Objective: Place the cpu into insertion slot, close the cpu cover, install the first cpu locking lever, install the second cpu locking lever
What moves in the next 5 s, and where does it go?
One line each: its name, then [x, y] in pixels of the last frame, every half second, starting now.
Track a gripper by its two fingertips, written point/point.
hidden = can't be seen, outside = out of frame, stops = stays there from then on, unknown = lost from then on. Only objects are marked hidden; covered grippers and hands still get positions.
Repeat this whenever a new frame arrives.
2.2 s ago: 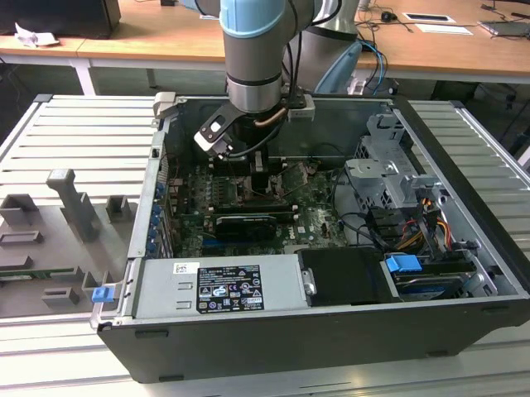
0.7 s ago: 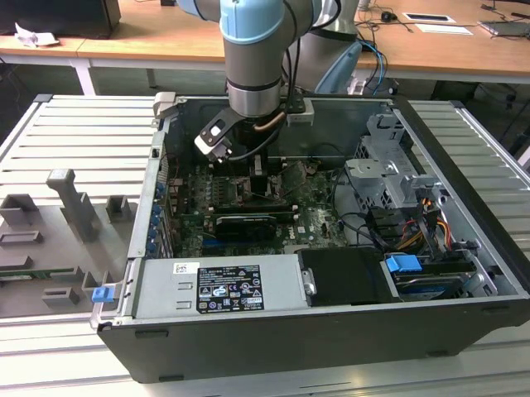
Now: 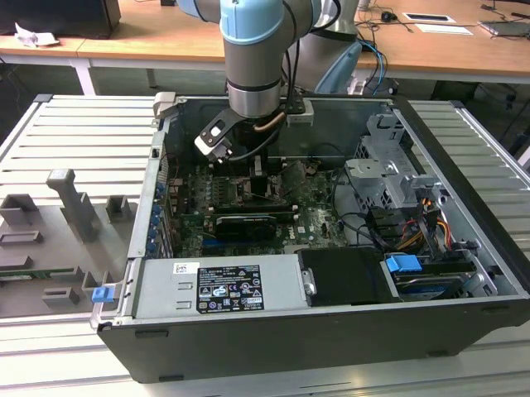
gripper: [259, 201]/[258, 185] [259, 202]/[258, 183] [260, 202]/[258, 182] [260, 201]/[259, 182] [260, 194]/[260, 184] [260, 189]/[260, 189] stops

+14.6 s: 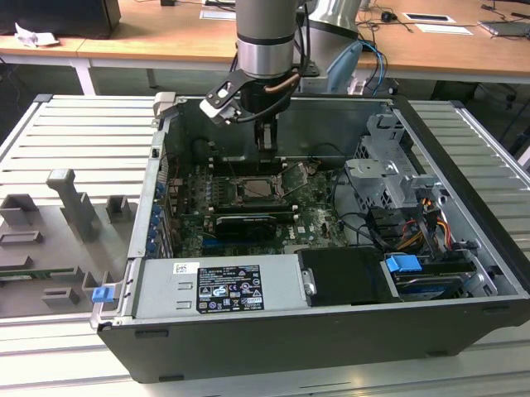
gripper: [265, 173]/[265, 173] [265, 173]/[265, 173] [267, 173]/[267, 173] [272, 173]/[272, 173] [275, 173]/[275, 173] [277, 173]/[277, 173] [280, 173]/[280, 173] [281, 173]/[281, 173] [282, 173]/[282, 173] stops

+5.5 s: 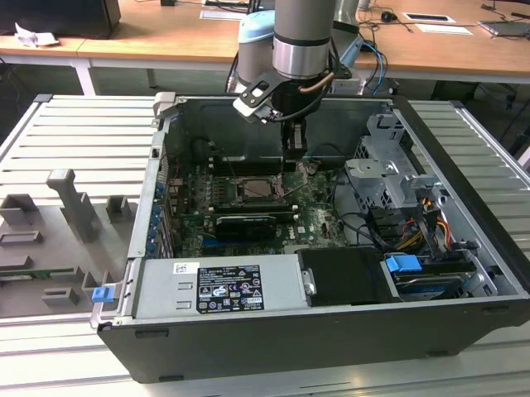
gripper: [288, 173]/[288, 173] [291, 173]/[291, 172] [292, 173]/[292, 172] [293, 173]/[293, 172] [295, 173]/[295, 172] [296, 173]/[296, 172] [297, 173]/[297, 172] [298, 173]/[298, 172] [300, 173]/[300, 172] [304, 172]/[304, 172] [305, 172]/[305, 172]

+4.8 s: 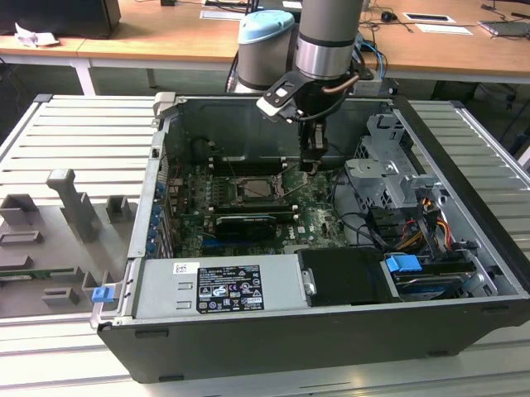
gripper: [305, 172]/[305, 172] [306, 173]/[306, 173] [307, 173]/[307, 173] [312, 174]/[312, 173] [316, 172]/[316, 172] [316, 175]/[315, 175] [313, 176]/[313, 176] [311, 176]/[311, 176] stops

